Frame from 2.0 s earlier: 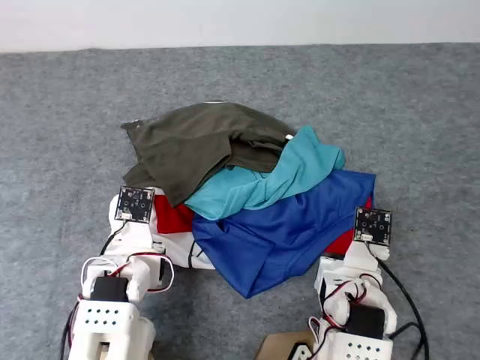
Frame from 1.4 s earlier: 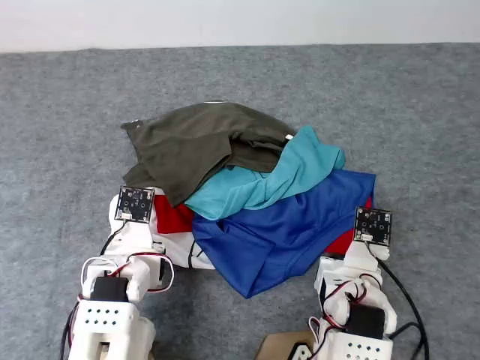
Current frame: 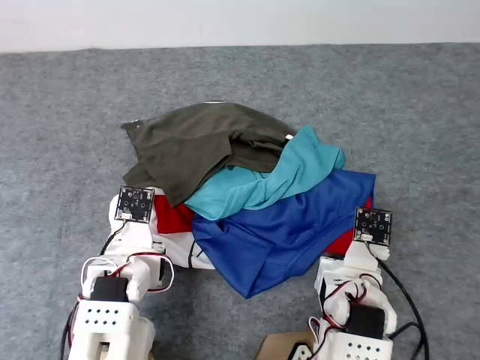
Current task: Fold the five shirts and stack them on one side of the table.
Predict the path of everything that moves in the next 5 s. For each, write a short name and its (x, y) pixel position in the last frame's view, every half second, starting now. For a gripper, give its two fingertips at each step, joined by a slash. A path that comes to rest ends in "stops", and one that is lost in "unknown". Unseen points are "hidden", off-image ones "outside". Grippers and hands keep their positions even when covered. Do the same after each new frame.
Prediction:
left gripper: (155, 241)/(146, 241) (155, 241)/(146, 241) (155, 241)/(146, 241) (155, 241)/(146, 241) (155, 240)/(146, 239) (139, 231)/(130, 230) (137, 214)/(126, 213) (151, 199)/(140, 196) (168, 201)/(155, 197) (193, 203)/(176, 195) (219, 209)/(195, 194)
right gripper: (330, 258)/(339, 260) (330, 258)/(339, 260) (330, 258)/(339, 260) (330, 258)/(339, 260) (330, 258)/(339, 260) (330, 258)/(339, 260) (328, 258)/(337, 260) (316, 259)/(325, 260) (315, 246)/(325, 246) (345, 227)/(355, 228) (357, 245)/(367, 246)

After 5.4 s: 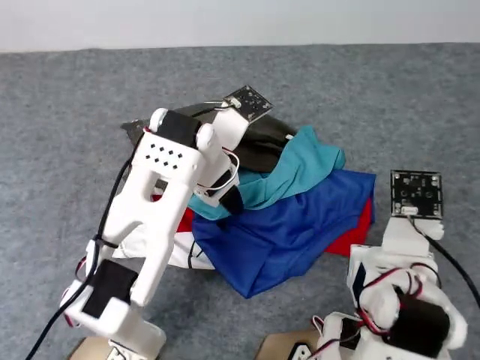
olive green shirt: (204, 146) (203, 146) (202, 144) (185, 138) (145, 137) (122, 145) (115, 150) stops
teal shirt: (271, 178) (271, 176) (269, 171) (238, 164) (140, 172) (62, 199) (28, 218) (12, 227) (5, 230) (9, 219) (9, 222)
royal blue shirt: (277, 225) (274, 223) (267, 218) (235, 208) (145, 206) (79, 223) (46, 246) (26, 261) (15, 267) stops
left gripper: (239, 213)/(210, 193) (228, 210)/(205, 192) (211, 193)/(198, 183) (158, 172)/(151, 170) outside outside outside outside outside outside (109, 131)/(75, 137)

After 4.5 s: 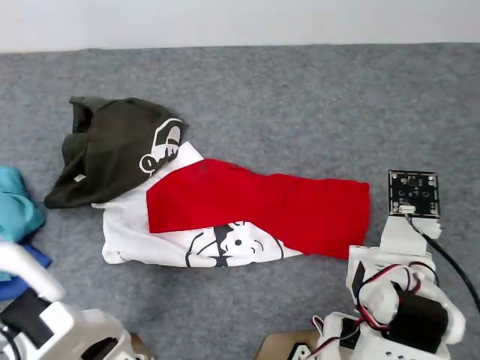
olive green shirt: (114, 151) (114, 151) (113, 150) (105, 146) (58, 152) (31, 158) stops
left gripper: outside (109, 131)/(75, 137) (119, 153)/(94, 156) (103, 146)/(94, 148) outside outside outside (93, 80)/(54, 94) (179, 126)/(142, 121) (252, 186)/(224, 168) (259, 205)/(246, 193)

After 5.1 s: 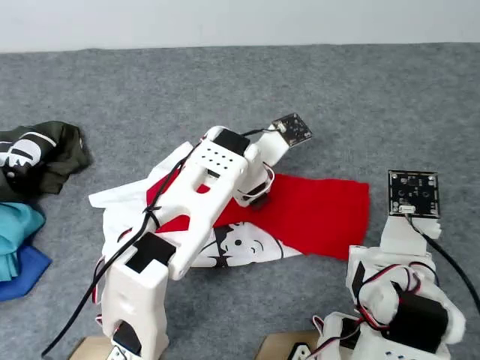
red shirt: (263, 205) (244, 176) (118, 120) (35, 130) (30, 175) (41, 192) (42, 196) stops
left gripper: (258, 207)/(247, 197) (228, 163)/(221, 157) (91, 118)/(83, 119) outside outside outside outside outside outside (107, 193)/(79, 194) (112, 202)/(84, 200)
right gripper: (365, 259)/(376, 260) (365, 259)/(376, 260) (365, 259)/(376, 260) (365, 259)/(376, 260) (365, 259)/(376, 260) (365, 259)/(375, 259) (355, 237)/(366, 234) (320, 220)/(333, 215) (278, 205)/(295, 198) (257, 202)/(271, 195) (272, 215)/(280, 211)

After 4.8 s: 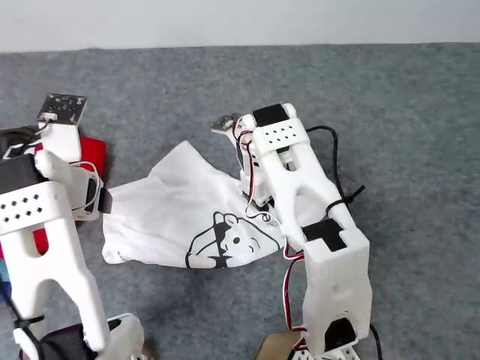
white shirt with bear print: (211, 213) (215, 224) (219, 235) (221, 241) (221, 241) (221, 241) (221, 241) (238, 216) (250, 204) (252, 212) (255, 219)
left gripper: (111, 202)/(83, 200) (113, 202)/(86, 199) (116, 201)/(90, 198) (110, 201)/(86, 198) (94, 203)/(72, 202) (88, 205)/(66, 206) stops
right gripper: (263, 209)/(271, 205) (284, 224)/(293, 219) (305, 238)/(315, 234) (306, 235)/(318, 230) (275, 214)/(290, 207) (247, 226)/(262, 216) (256, 231)/(265, 225) (273, 188)/(280, 184) (276, 180)/(284, 176) (268, 213)/(276, 209) (260, 246)/(269, 241)

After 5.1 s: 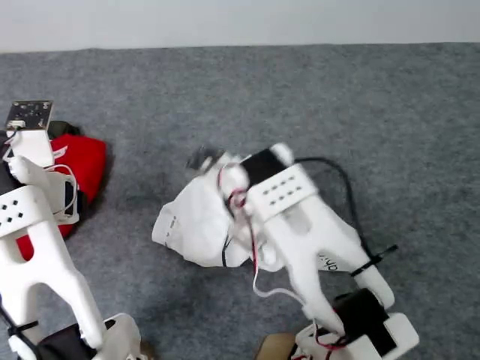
left gripper: (88, 205)/(66, 206) (88, 205)/(66, 206) (92, 213)/(71, 213) (92, 213)/(71, 213) (92, 213)/(71, 213) (92, 213)/(71, 213) (102, 189)/(81, 187) (189, 164)/(170, 157) (236, 156)/(218, 146) (257, 173)/(240, 161) (253, 176)/(246, 171)
right gripper: (259, 253)/(268, 247) (286, 216)/(299, 211) (258, 216)/(274, 209) (253, 223)/(269, 215) (251, 221)/(265, 215) (253, 222)/(264, 218) (295, 204)/(309, 200) (326, 225)/(341, 224) (323, 229)/(339, 227) stops

